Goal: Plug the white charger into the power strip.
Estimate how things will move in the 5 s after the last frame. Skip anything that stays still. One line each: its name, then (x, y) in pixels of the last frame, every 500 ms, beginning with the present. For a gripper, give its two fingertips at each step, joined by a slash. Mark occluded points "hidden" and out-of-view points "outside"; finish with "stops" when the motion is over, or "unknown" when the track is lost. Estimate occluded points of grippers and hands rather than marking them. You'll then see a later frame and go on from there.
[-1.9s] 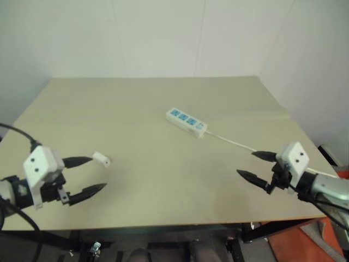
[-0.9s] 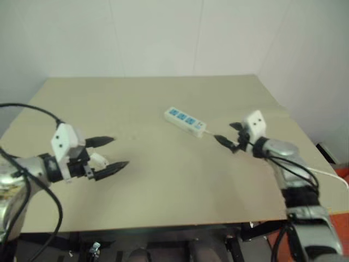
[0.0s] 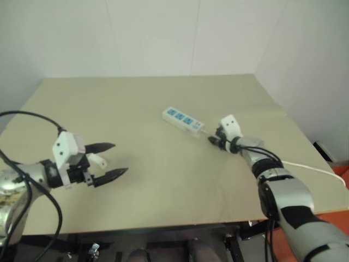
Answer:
white power strip with blue sockets: (183, 121) (178, 124) (164, 148) stops
left gripper: (116, 145)/(129, 168) (116, 142)/(128, 166) (116, 142)/(128, 166) (118, 142)/(130, 166) (121, 142)/(132, 166) (123, 142)/(133, 166) stops
right gripper: (215, 132)/(207, 138) (203, 144)/(201, 145) (200, 162)/(198, 165) (193, 155)/(188, 162) (187, 148)/(177, 159) (180, 144)/(168, 158) (179, 142)/(167, 156) (179, 143)/(167, 156) (181, 143)/(169, 157) (182, 143)/(169, 156) (183, 141)/(170, 153)

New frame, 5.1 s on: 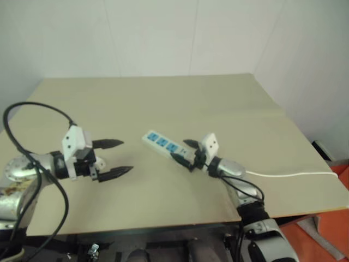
white power strip with blue sockets: (167, 147) (167, 147) (166, 148) (162, 148) (158, 157) (152, 179) (150, 179) stops
white charger: (97, 162) (97, 162) (97, 162) (93, 163) (92, 164) (92, 164) (92, 164) (92, 164) (92, 164) (104, 164) (134, 160)
left gripper: (124, 142)/(134, 166) (124, 143)/(134, 167) (124, 143)/(134, 167) (124, 144)/(133, 168) (119, 144)/(125, 169) (104, 144)/(96, 169) (98, 153)/(79, 172) (104, 156)/(83, 177) (103, 161)/(90, 177) (111, 162)/(106, 172) (140, 155)/(139, 166)
right gripper: (183, 141)/(170, 153) (184, 146)/(172, 158) (184, 148)/(171, 160) (181, 148)/(169, 160) (179, 153)/(168, 168) (175, 169)/(170, 189) (172, 169)/(167, 189) stops

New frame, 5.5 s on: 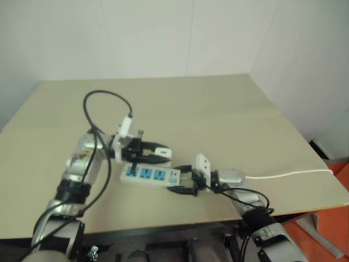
white power strip with blue sockets: (151, 176) (151, 178) (151, 179) (152, 180) (152, 180) (152, 180) (152, 180) (152, 181) (149, 182) stops
white charger: (163, 157) (161, 167) (161, 170) (161, 173) (160, 174) (160, 174) (160, 174) (160, 176) (157, 177) stops
left gripper: (170, 148)/(171, 160) (167, 159)/(169, 170) (167, 162)/(169, 173) (167, 164)/(169, 175) (166, 165)/(168, 176) (165, 165)/(168, 176) (166, 165)/(168, 175) (166, 167)/(168, 178) (163, 169)/(165, 180) (161, 173)/(162, 183) (161, 173)/(162, 184)

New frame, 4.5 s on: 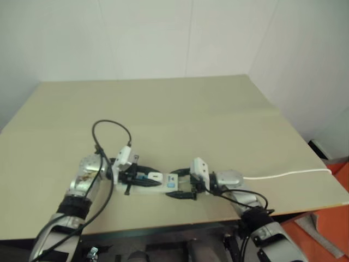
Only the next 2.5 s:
white power strip with blue sockets: (148, 183) (148, 183) (149, 183) (151, 183) (152, 183) (155, 182)
white charger: (155, 180) (155, 180) (158, 180) (159, 180) (160, 180) (164, 180)
left gripper: (161, 173)/(162, 183) (161, 173)/(162, 184) (155, 174)/(154, 197) (154, 157)/(150, 182) (122, 148)/(122, 176) (89, 158)/(96, 187)
right gripper: (170, 172)/(165, 194) (170, 172)/(165, 194) (171, 172)/(167, 194) (173, 172)/(168, 196) (216, 174)/(214, 196) (251, 170)/(244, 192)

